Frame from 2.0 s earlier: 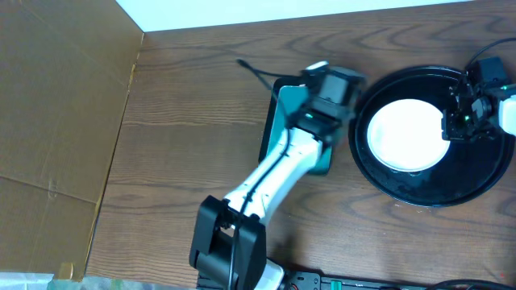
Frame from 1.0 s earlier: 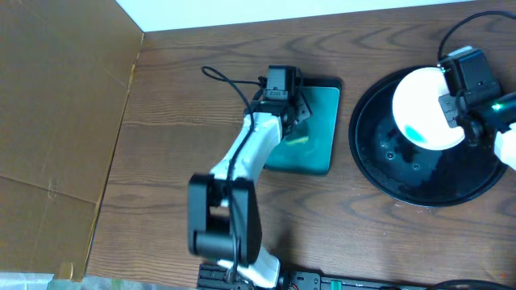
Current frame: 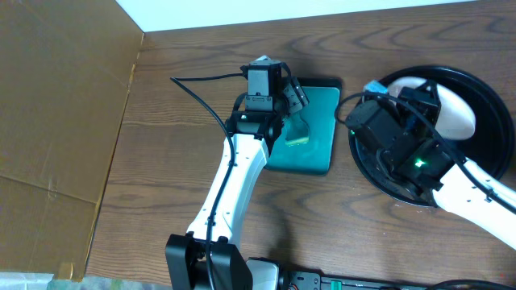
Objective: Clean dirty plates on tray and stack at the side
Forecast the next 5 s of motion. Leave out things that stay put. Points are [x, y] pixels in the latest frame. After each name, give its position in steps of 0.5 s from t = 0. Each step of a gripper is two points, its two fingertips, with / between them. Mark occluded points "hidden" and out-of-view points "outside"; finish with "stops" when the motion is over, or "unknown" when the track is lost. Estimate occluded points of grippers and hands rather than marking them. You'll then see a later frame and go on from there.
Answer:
white plate: [432, 109] [419, 83] hidden hidden hidden hidden hidden hidden hidden hidden hidden
right gripper: [419, 98]/[424, 106] [412, 78]/[417, 85] outside outside outside [497, 172]/[514, 175] [492, 169]/[512, 173] [487, 168]/[512, 175] [483, 170]/[514, 179] [491, 169]/[514, 176] [500, 167]/[514, 172]

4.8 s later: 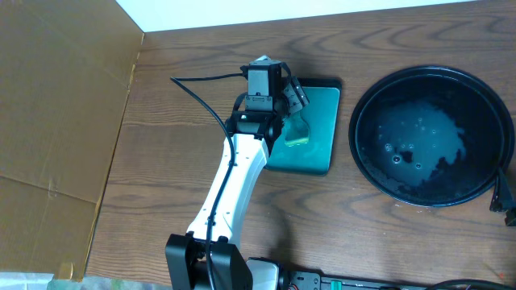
left gripper: [265, 84]/[302, 108] [265, 84]/[302, 108] [265, 85]/[302, 109] [266, 114]/[303, 125] [260, 149]/[299, 155] [253, 162]/[294, 167] [246, 162]/[286, 162] stops

